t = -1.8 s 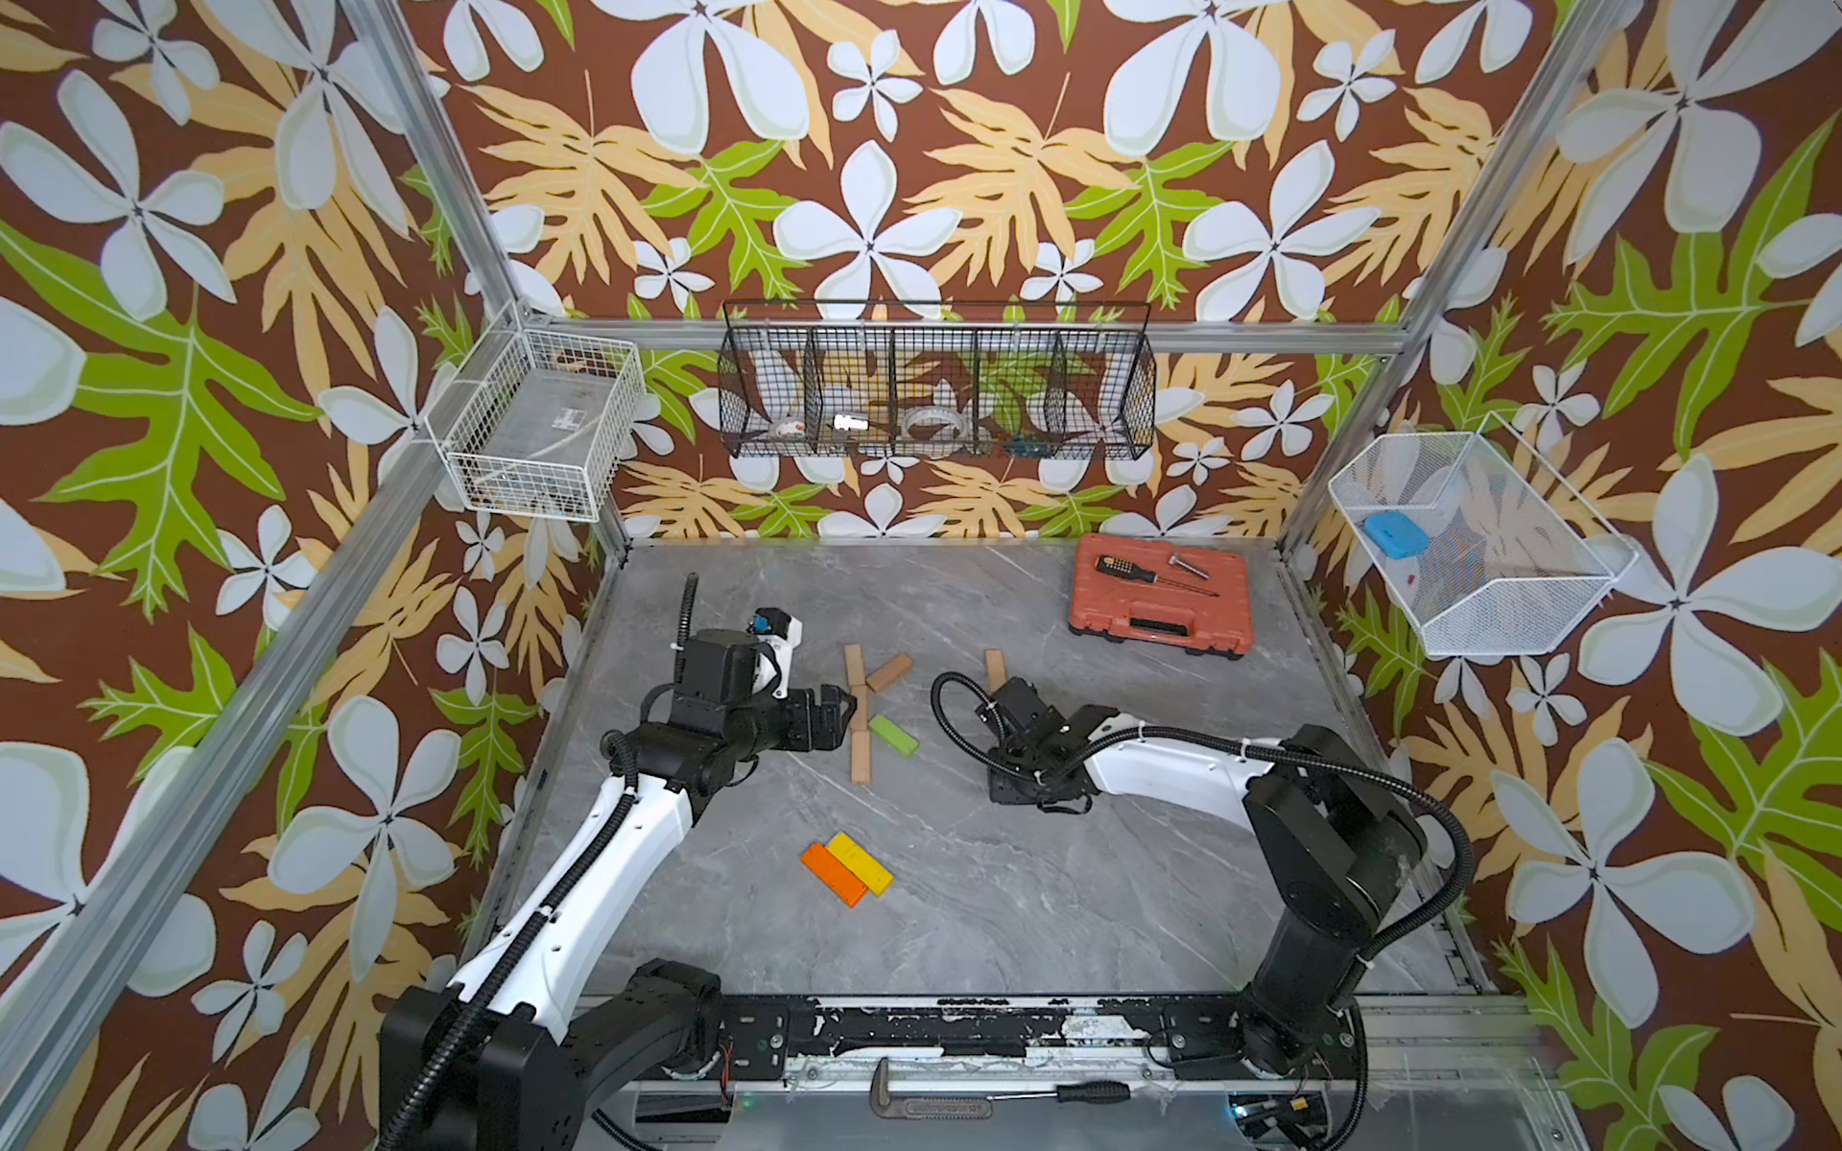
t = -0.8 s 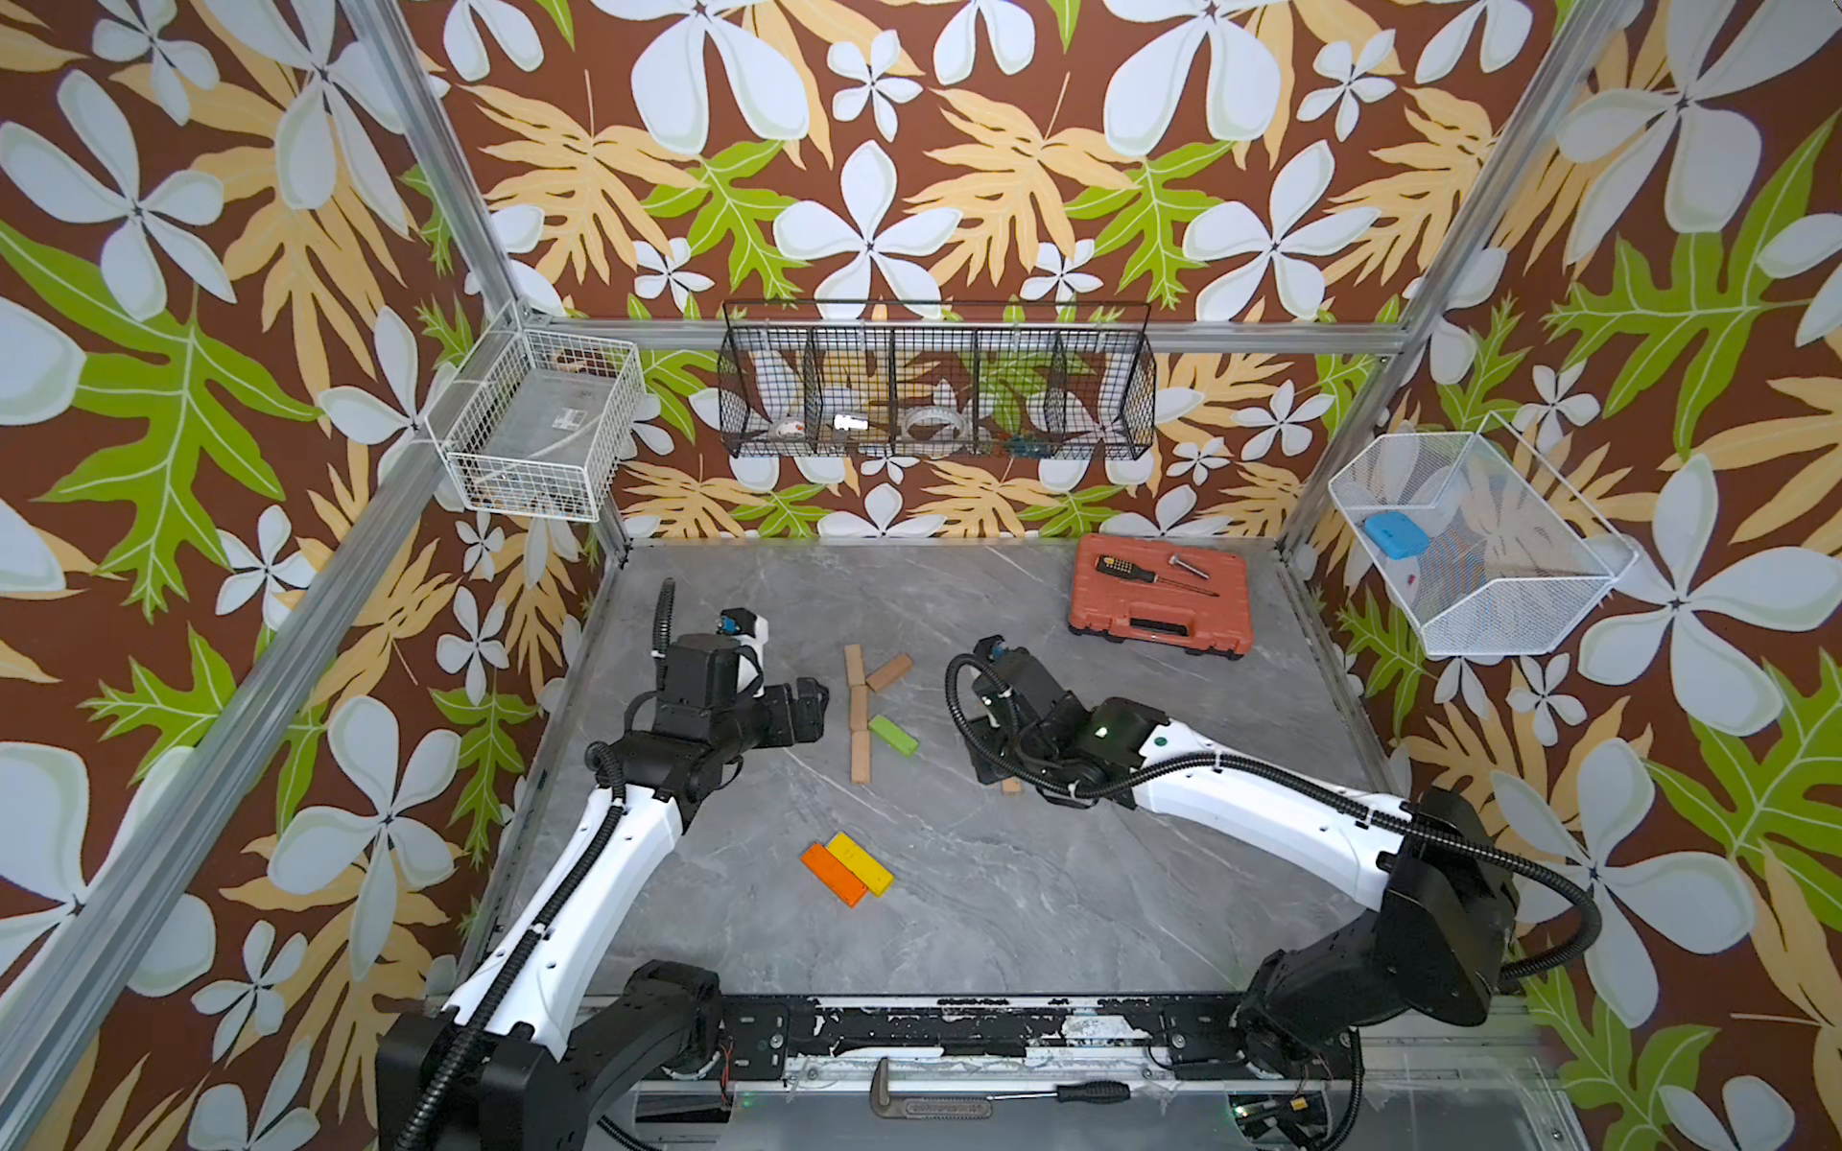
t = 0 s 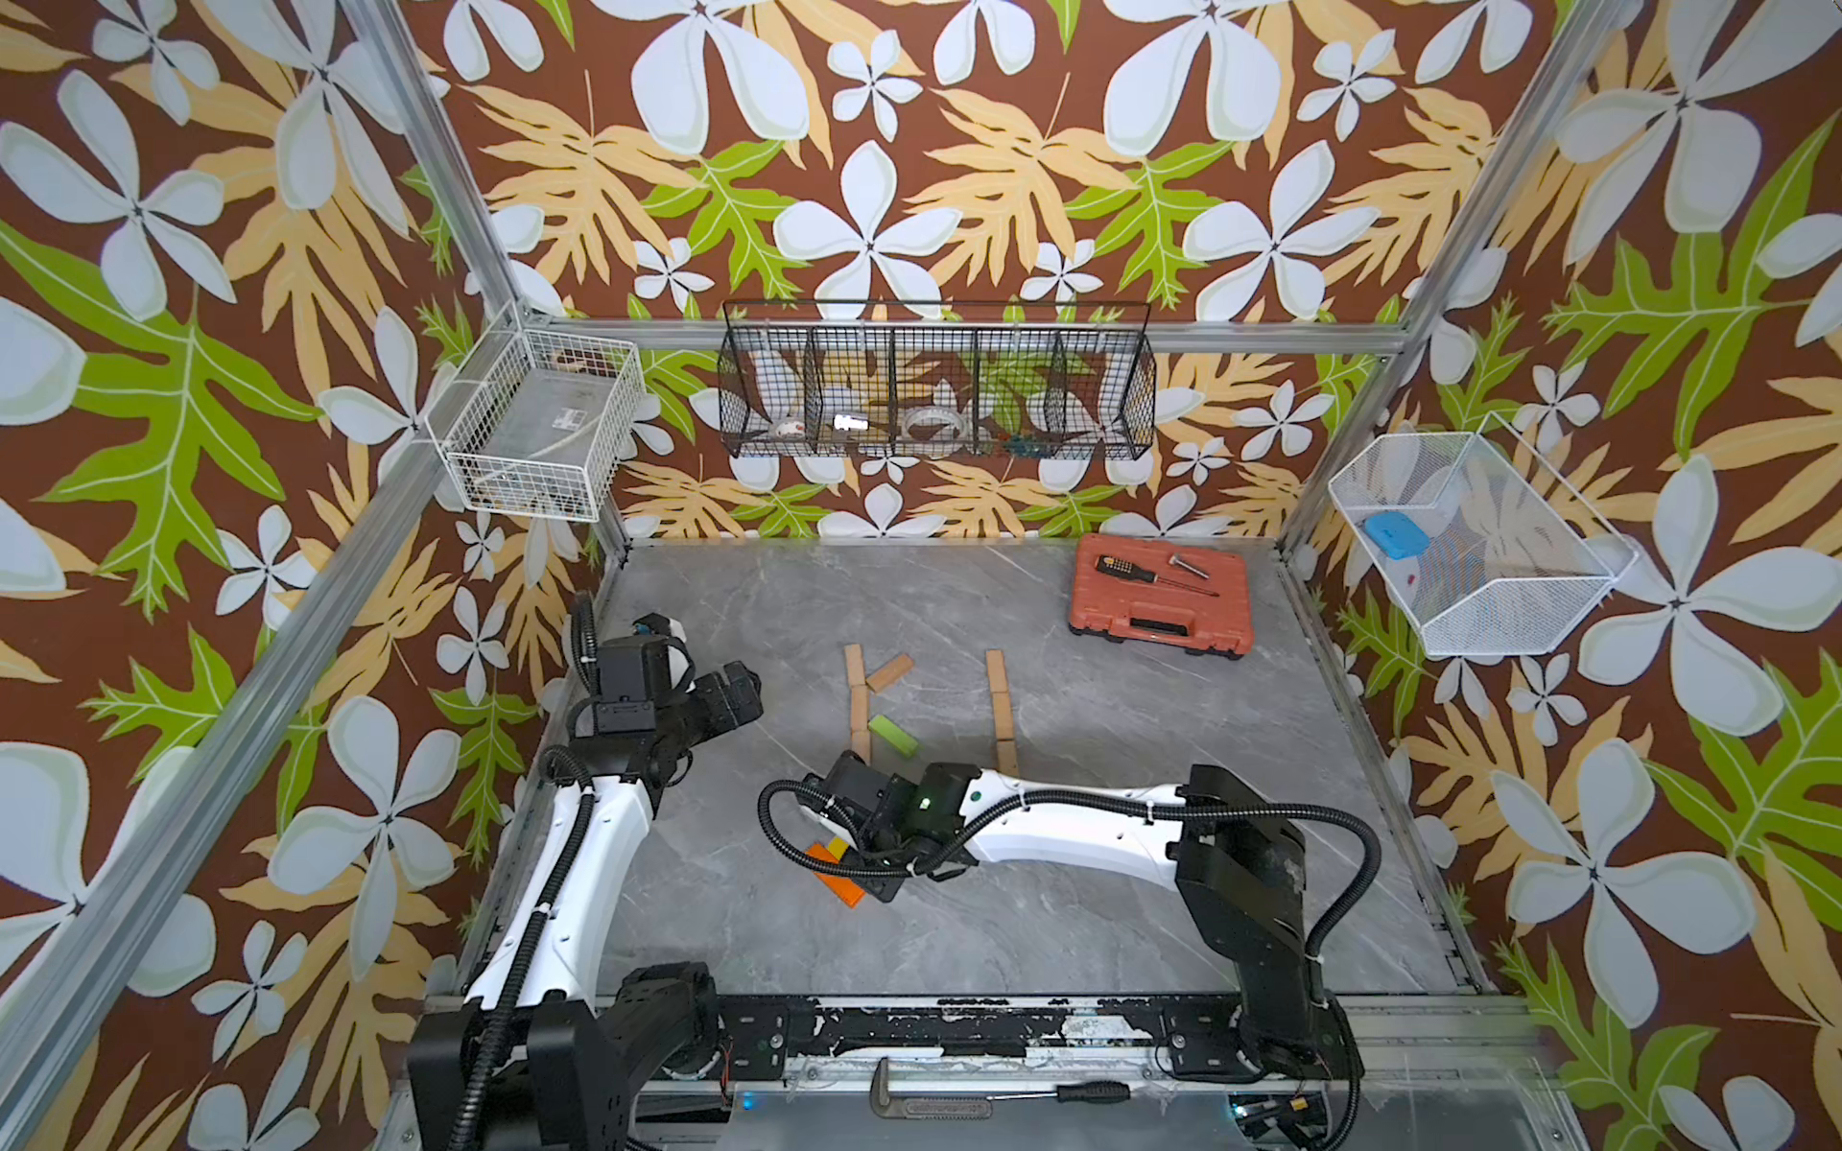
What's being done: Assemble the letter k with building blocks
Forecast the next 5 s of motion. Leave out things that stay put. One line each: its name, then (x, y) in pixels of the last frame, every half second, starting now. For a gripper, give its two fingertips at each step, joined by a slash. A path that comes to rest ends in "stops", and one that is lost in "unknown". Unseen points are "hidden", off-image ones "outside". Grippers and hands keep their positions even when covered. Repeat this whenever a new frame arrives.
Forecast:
yellow block: (858, 863) (858, 863) hidden hidden hidden hidden (1055, 705) stops
robot's left gripper: (694, 707)/(757, 680) (696, 708)/(759, 682) (697, 708)/(760, 682) (697, 708)/(760, 682) (716, 699)/(776, 677) (842, 694)/(903, 711) (829, 700)/(892, 721) (823, 698)/(887, 718) (823, 698)/(887, 719) (845, 686)/(905, 708) (1026, 630)/(1071, 672)
robot's right gripper: (858, 871)/(876, 842) (863, 879)/(880, 852) (864, 881)/(881, 855) (863, 875)/(873, 859) (945, 769)/(955, 754) (1085, 728)/(1090, 710) (1080, 715)/(1079, 698) (1064, 704)/(1062, 689) (1067, 708)/(1064, 686) (1066, 653)/(1074, 627) (1177, 704)/(1217, 705)

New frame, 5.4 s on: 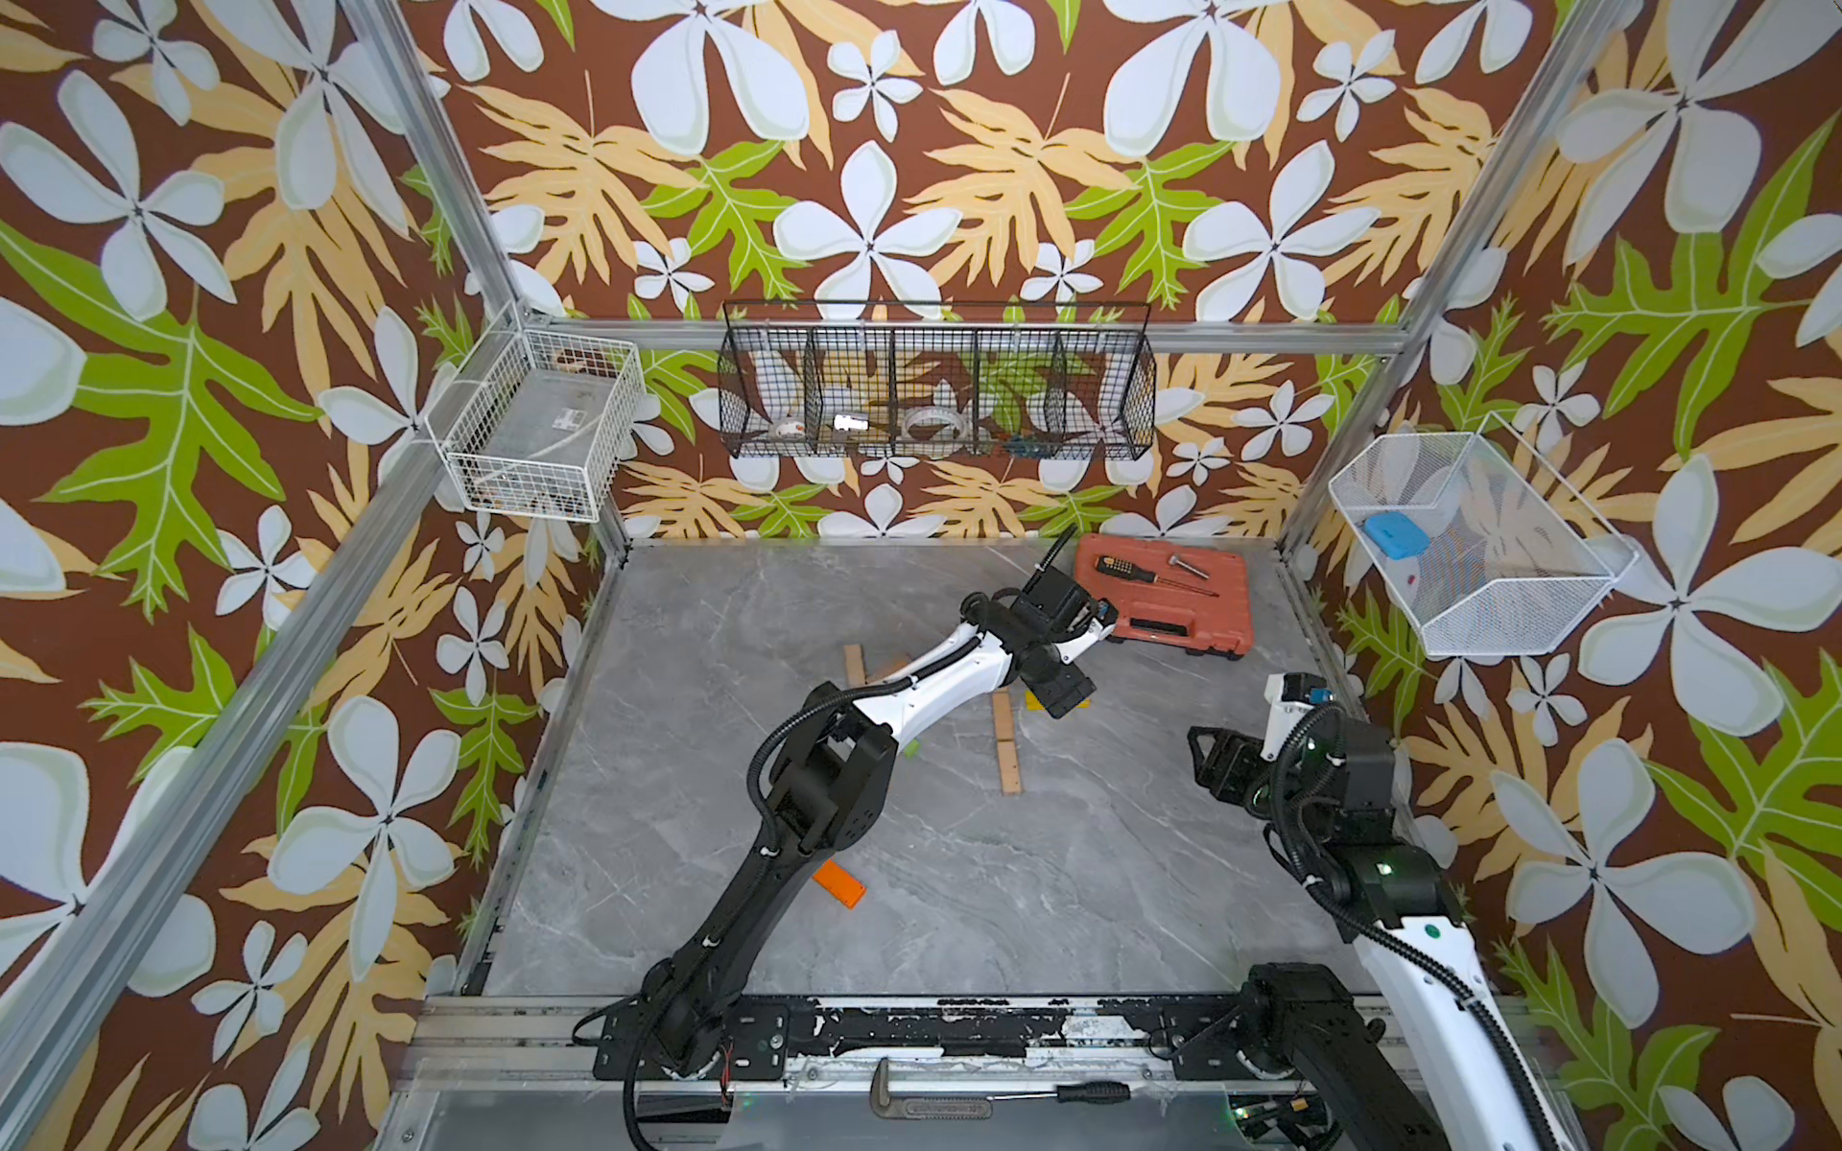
robot's left gripper: (1046, 653)/(1082, 698) (1047, 678)/(1069, 707) (1044, 684)/(1059, 706) (1033, 674)/(1050, 695) (1038, 674)/(1057, 691) (1032, 676)/(1050, 691) (1030, 672)/(1052, 691) (1041, 608)/(1081, 634) (817, 597)/(886, 592) (636, 684)/(696, 646) (646, 690)/(703, 652)
robot's right gripper: (1189, 732)/(1230, 744) (1181, 723)/(1221, 734) (1182, 720)/(1223, 730) (1181, 722)/(1220, 734) (1180, 723)/(1220, 735) (1180, 724)/(1219, 736) (1178, 726)/(1218, 738) (1177, 723)/(1216, 736) (1031, 753)/(1071, 741) (849, 891)/(886, 844) (825, 902)/(853, 857)

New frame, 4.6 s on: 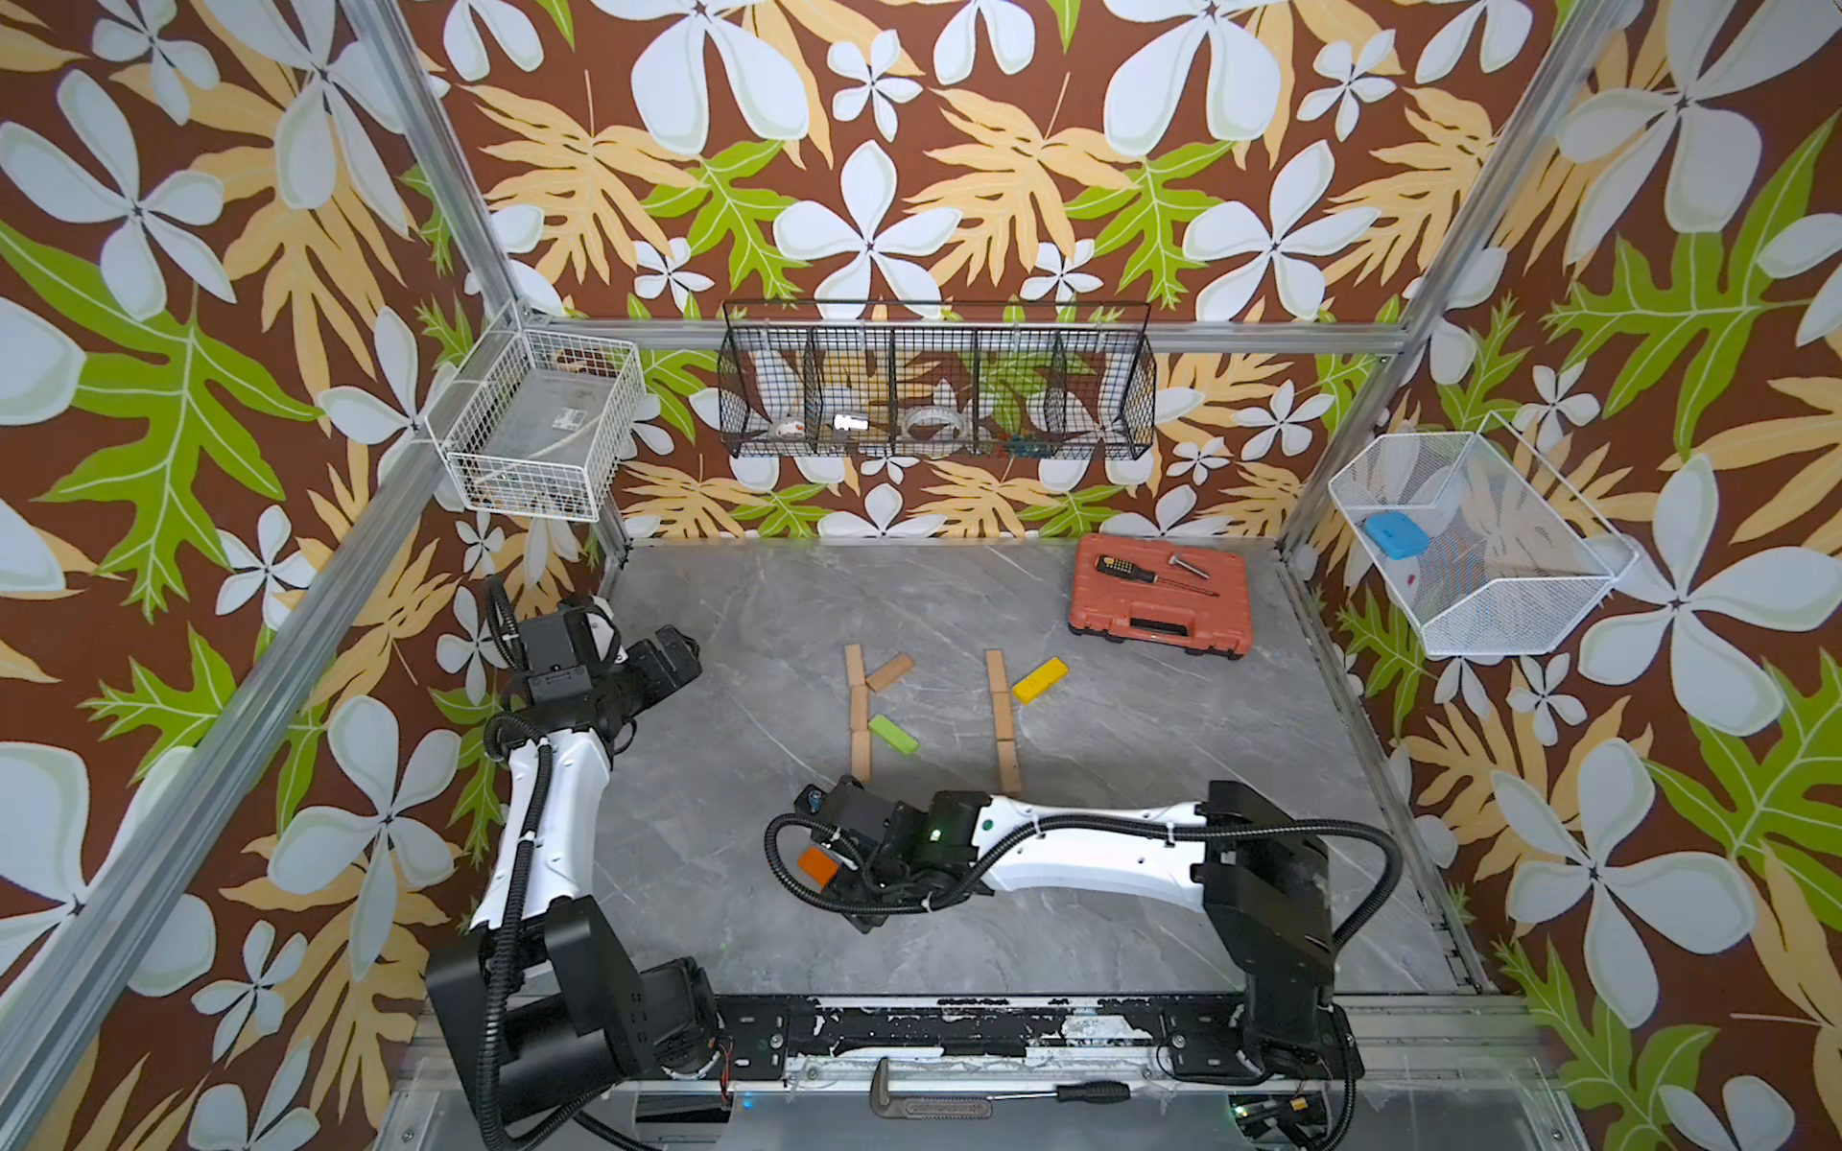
orange block: (832, 875) hidden hidden (915, 771) (1065, 740) (1061, 745) (1054, 747) stops
robot's left gripper: (636, 684)/(695, 645) (647, 691)/(703, 652) (650, 693)/(706, 655) (727, 676)/(784, 655) (828, 687)/(887, 698) (828, 699)/(890, 714) stops
robot's right gripper: (837, 899)/(873, 851) (826, 901)/(851, 861) (841, 879)/(850, 864) (926, 781)/(937, 765) (1075, 754)/(1084, 739) (1076, 762)/(1084, 748) (1058, 761)/(1066, 748) stops

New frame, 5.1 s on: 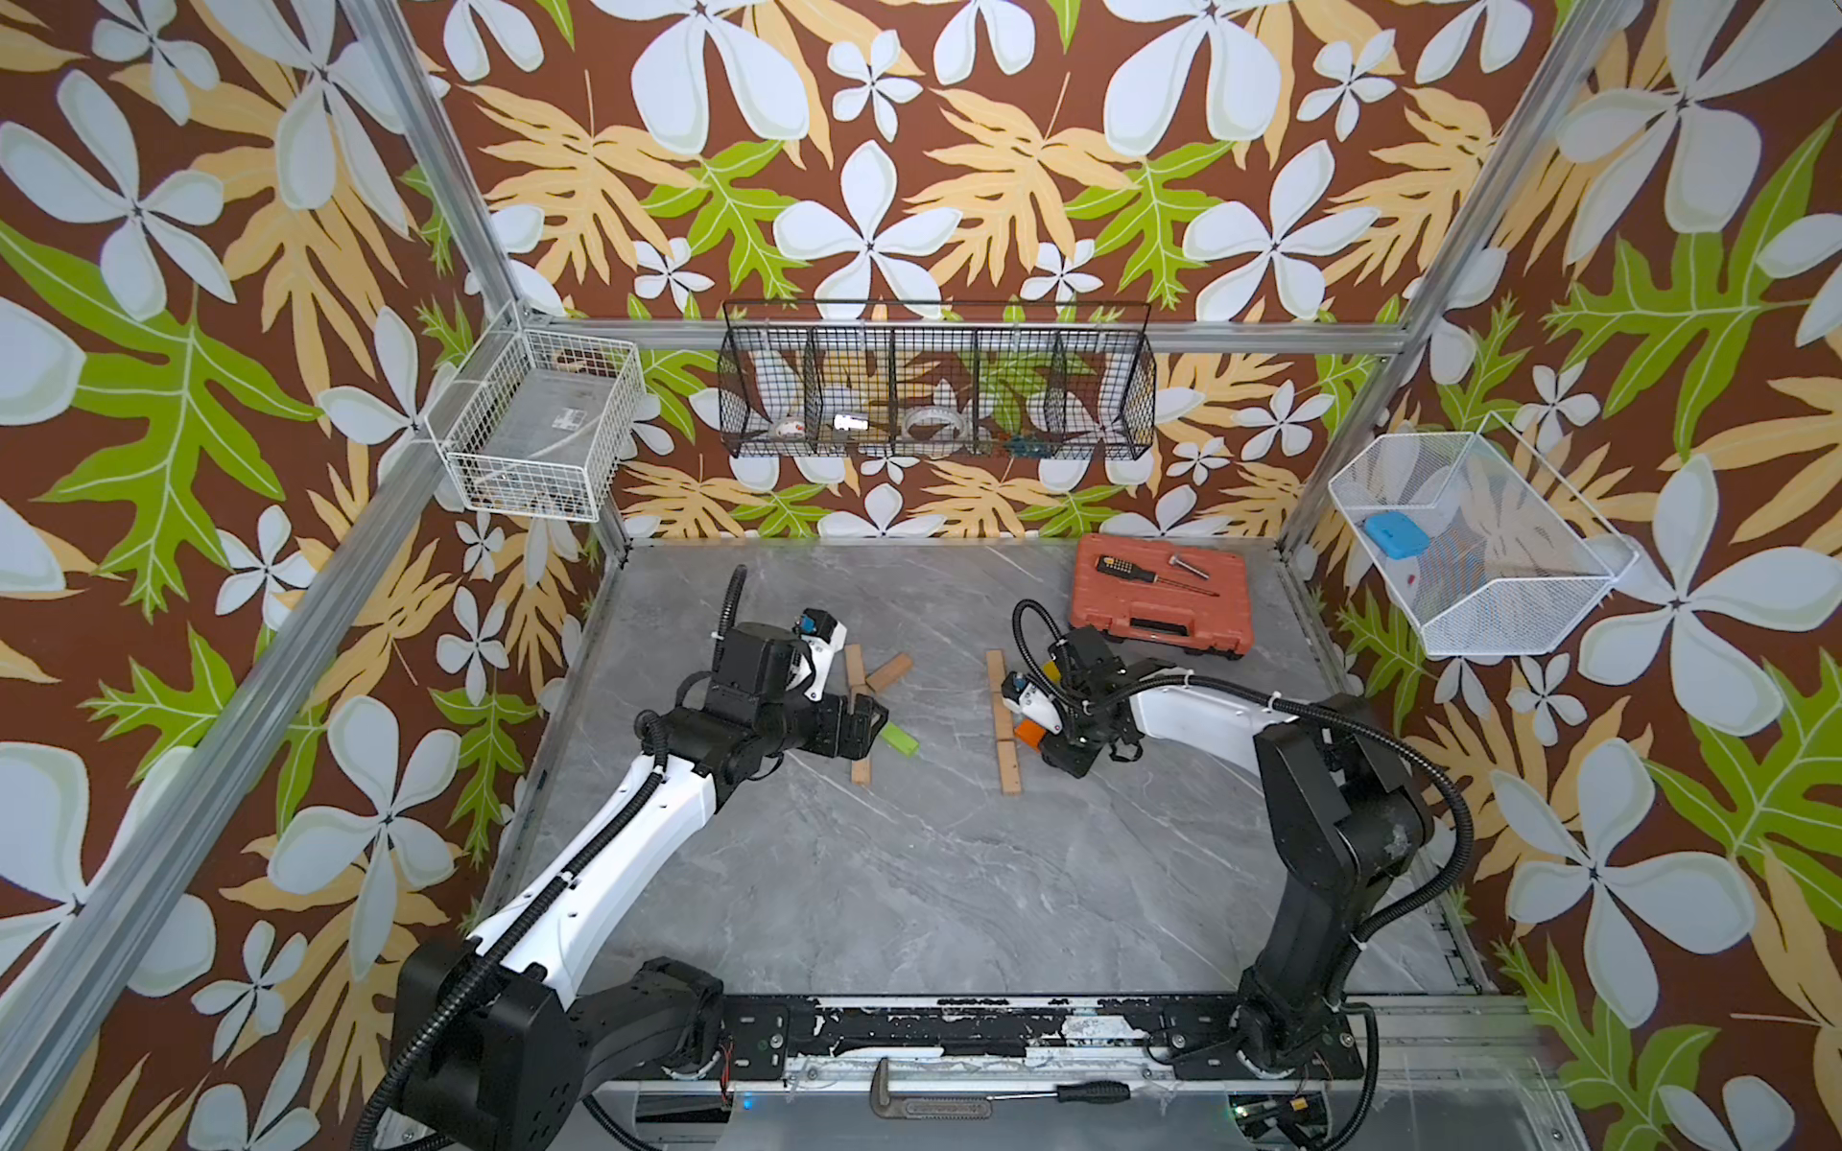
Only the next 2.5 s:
robot's left gripper: (825, 701)/(886, 715) (826, 702)/(886, 716) (802, 695)/(868, 708) (685, 733)/(761, 707) (634, 761)/(709, 728) (665, 718)/(738, 697)
robot's right gripper: (1047, 763)/(1060, 743) (1049, 755)/(1063, 733) (1103, 701)/(1138, 682) (1223, 718)/(1301, 738) (1196, 713)/(1271, 725) (1190, 700)/(1265, 711)

